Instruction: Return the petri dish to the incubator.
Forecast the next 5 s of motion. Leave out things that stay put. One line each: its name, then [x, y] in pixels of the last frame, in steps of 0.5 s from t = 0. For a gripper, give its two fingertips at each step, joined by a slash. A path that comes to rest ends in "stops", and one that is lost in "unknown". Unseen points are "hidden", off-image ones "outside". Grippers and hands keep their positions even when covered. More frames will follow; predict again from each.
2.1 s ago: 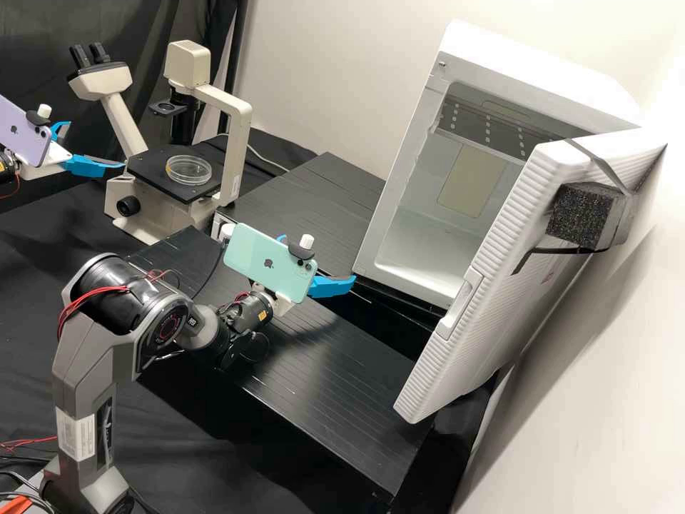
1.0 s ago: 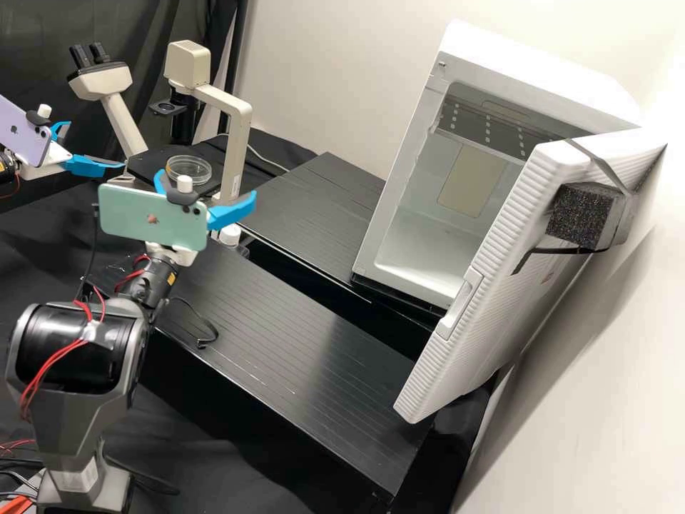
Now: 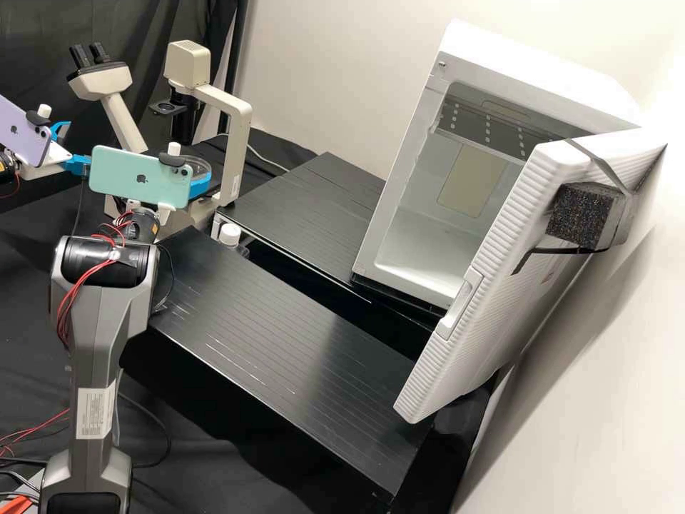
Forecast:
robot's right gripper: [213, 180]/[117, 152] [214, 185]/[123, 161] [222, 180]/[136, 152] [227, 170]/[141, 144] [220, 184]/[137, 158] [221, 187]/[140, 162] [224, 185]/[144, 161] [213, 180]/[160, 165] stops

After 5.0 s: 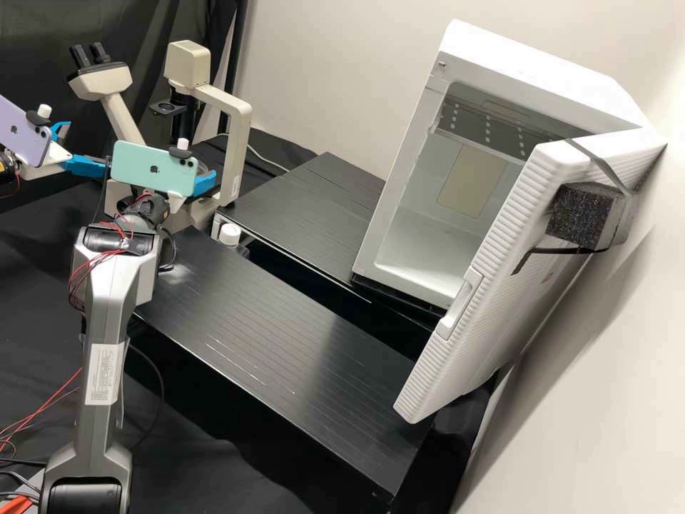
clear petri dish: [186, 169] [192, 171] [239, 200] [323, 244] [389, 266] [427, 271] [437, 273] [441, 269] [443, 265] stops
robot's right gripper: [211, 180]/[159, 164] [218, 173]/[162, 153] [260, 203]/[203, 181] [355, 261]/[306, 220] [427, 285]/[382, 242] [457, 286]/[414, 250] [475, 296]/[432, 256] [471, 284]/[428, 247] [474, 286]/[430, 250] [464, 283]/[421, 246] [477, 297]/[410, 241]

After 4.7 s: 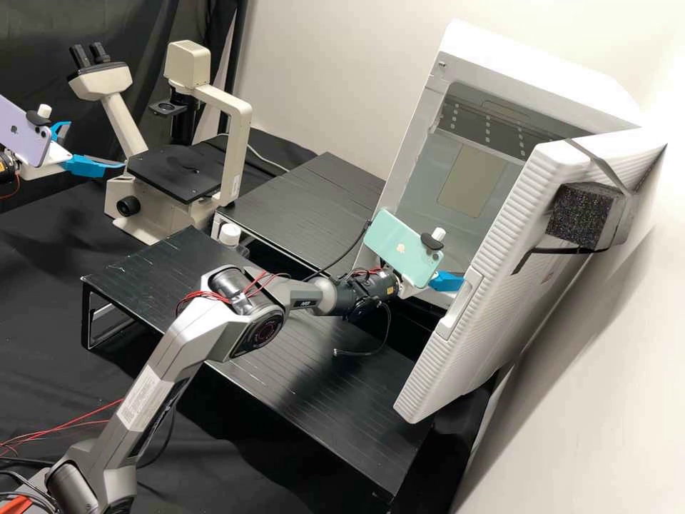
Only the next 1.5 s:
robot's right gripper: [473, 294]/[407, 237] [476, 299]/[410, 242] [458, 291]/[388, 233] [428, 274]/[351, 204]

